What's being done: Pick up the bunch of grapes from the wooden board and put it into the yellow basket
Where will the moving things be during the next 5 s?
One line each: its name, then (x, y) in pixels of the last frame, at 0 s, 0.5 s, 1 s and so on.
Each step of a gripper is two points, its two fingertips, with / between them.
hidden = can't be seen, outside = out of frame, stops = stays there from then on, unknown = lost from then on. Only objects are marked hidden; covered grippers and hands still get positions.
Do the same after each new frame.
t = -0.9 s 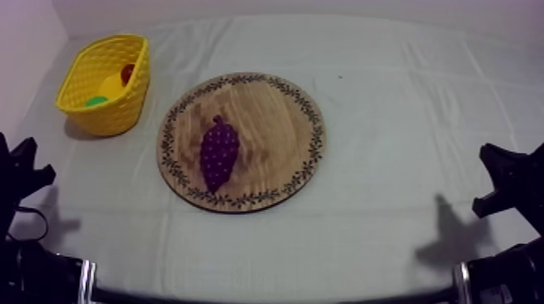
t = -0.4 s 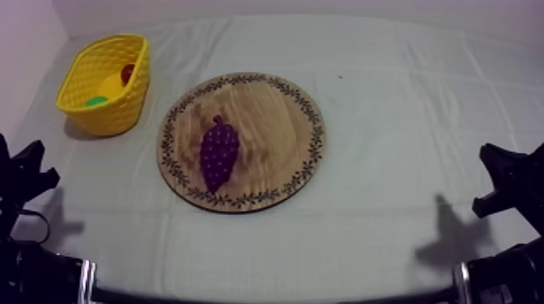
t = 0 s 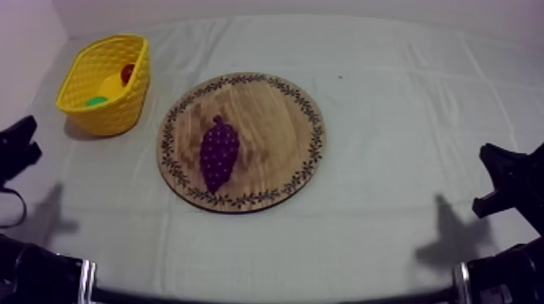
purple bunch of grapes: (218, 154) (218, 154) (218, 154) (218, 154) (218, 154) (218, 154) (218, 154) (218, 154) (218, 154) (209, 150) (186, 139)
robot's left gripper: (37, 126)/(37, 126) (27, 44)/(27, 44) outside (188, 36)/(188, 36) (178, 57)/(214, 65) (157, 80)/(223, 92) (165, 116)/(228, 124) (181, 135)/(240, 144) (190, 143)/(245, 152) (198, 144)/(244, 154) (204, 140)/(241, 149)

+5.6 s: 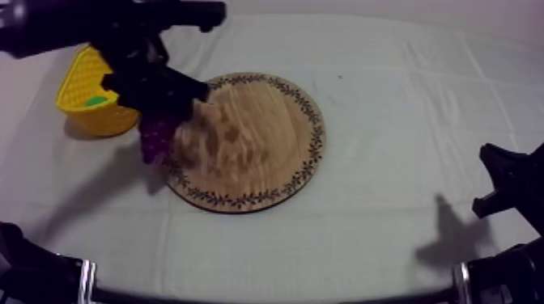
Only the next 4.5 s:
purple bunch of grapes: (158, 127) (136, 105) (114, 83) (97, 67) (103, 77) (109, 87) stops
robot's left gripper: (156, 111)/(194, 123) (90, 57)/(126, 61) (79, 33)/(112, 27) (90, 64)/(120, 61) (79, 64)/(124, 57) (54, 35)/(75, 29) (31, 42)/(32, 42) (34, 122)/(34, 122) (44, 146)/(44, 146) (44, 147)/(44, 147)

